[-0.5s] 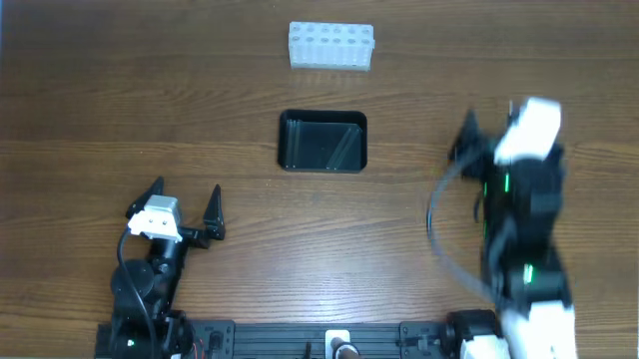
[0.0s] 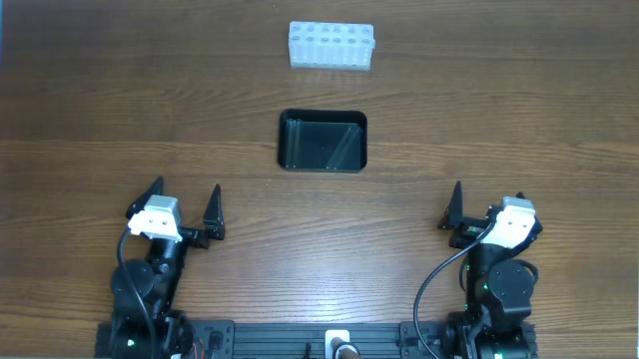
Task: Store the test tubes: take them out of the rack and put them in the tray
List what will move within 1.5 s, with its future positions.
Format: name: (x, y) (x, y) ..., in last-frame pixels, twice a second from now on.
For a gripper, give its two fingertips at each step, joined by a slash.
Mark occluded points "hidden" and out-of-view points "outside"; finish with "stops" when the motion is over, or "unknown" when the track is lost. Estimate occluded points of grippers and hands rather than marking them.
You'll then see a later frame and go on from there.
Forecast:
right gripper: (458, 182)/(520, 192) (449, 178)/(511, 185) stops

